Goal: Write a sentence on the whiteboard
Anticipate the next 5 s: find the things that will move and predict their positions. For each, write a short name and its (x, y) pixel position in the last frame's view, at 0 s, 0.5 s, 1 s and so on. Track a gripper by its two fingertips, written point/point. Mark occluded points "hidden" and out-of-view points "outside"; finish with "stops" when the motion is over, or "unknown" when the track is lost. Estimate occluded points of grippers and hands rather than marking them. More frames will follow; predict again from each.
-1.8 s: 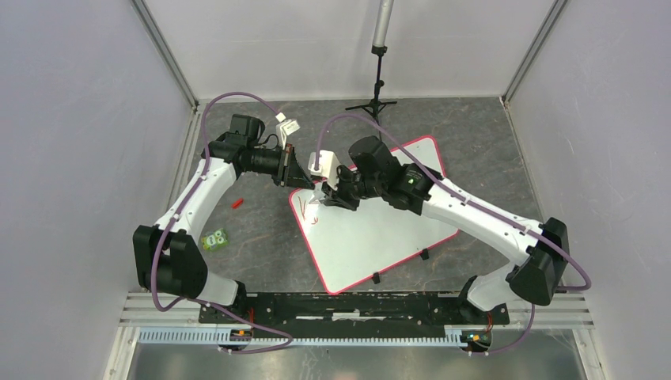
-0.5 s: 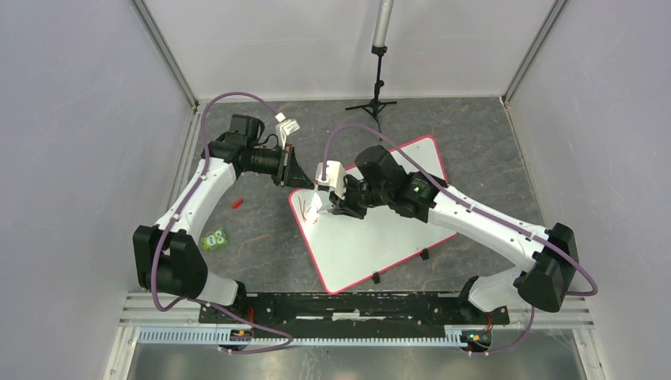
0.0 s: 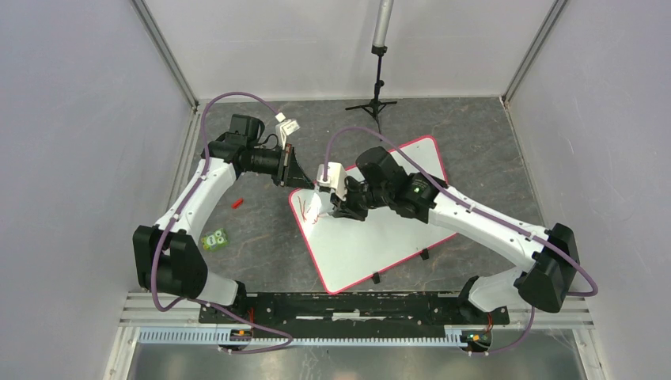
white marker with red tip: (332, 213) (334, 200) (339, 206) (341, 203) (342, 198) (343, 202) (344, 200) (344, 186) (346, 198) stops
robot's right gripper: (334, 211)/(334, 210) (336, 197)/(336, 196) (340, 208)/(340, 207) (341, 202)/(341, 201) (344, 196)/(344, 195) (341, 198)/(341, 198) (345, 202)/(345, 201) (342, 179)/(343, 178) (346, 204)/(346, 204) (350, 193)/(350, 192) (350, 199)/(350, 198)

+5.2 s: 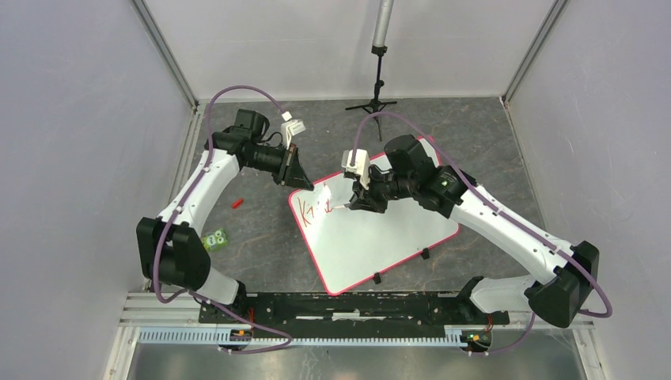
white marker with red tip: (349, 206) (349, 206) (350, 195) (349, 195) (348, 196) (351, 206) (351, 200) (353, 194) (358, 201) (359, 198) (362, 193)
robot's right gripper: (350, 204)/(350, 203) (350, 204)/(350, 203) (350, 193)/(350, 192) (349, 194)/(350, 193) (349, 195)/(349, 194) (352, 204)/(352, 204) (351, 198)/(351, 197) (353, 192)/(354, 191) (358, 199)/(359, 198) (358, 194)/(359, 193) (361, 192)/(361, 191)

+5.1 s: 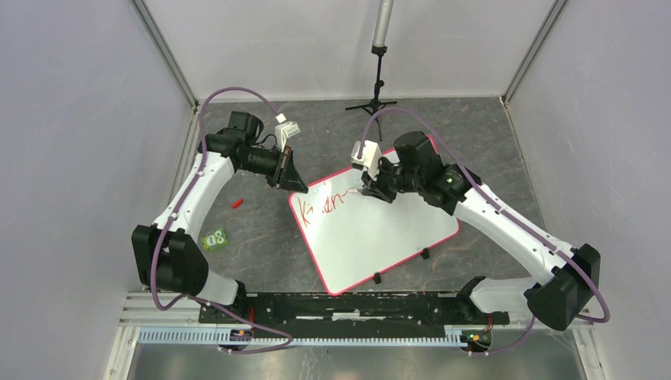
white marker with red tip: (363, 191) (360, 190) (363, 199) (365, 190) (367, 183) (368, 189) (369, 195) (370, 195) (371, 185) stops
robot's right gripper: (363, 189)/(363, 188) (359, 186)/(360, 185) (362, 198)/(362, 197) (367, 186)/(367, 185) (367, 181)/(367, 180) (365, 184)/(366, 183) (372, 190)/(372, 189) (367, 197)/(367, 196) (374, 180)/(375, 179) stops

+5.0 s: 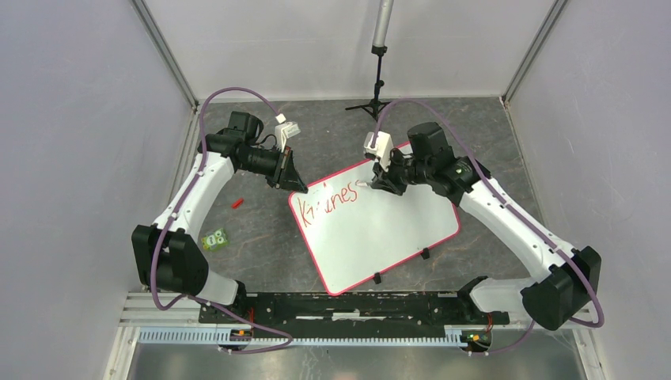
white marker with red tip: (372, 185) (374, 192) (373, 198) (377, 194) (388, 185) (396, 179) (392, 177) (391, 182) (396, 179) stops
robot's left gripper: (307, 189)/(308, 190) (307, 189)/(308, 190) (307, 189)/(308, 190) (308, 189)/(308, 189) (307, 187)/(308, 188) (307, 188)/(308, 188) (307, 184)/(308, 185) (310, 174)/(313, 178) (317, 189)/(317, 189) (311, 195)/(311, 195) (312, 194)/(312, 194)
robot's right gripper: (372, 183)/(373, 182) (379, 187)/(379, 186) (375, 198)/(375, 197) (376, 192)/(376, 191) (387, 183)/(388, 182) (396, 178)/(396, 177) (393, 174)/(393, 173) (392, 182)/(392, 181) (396, 177)/(396, 176) (399, 179)/(399, 178) (396, 174)/(396, 173)

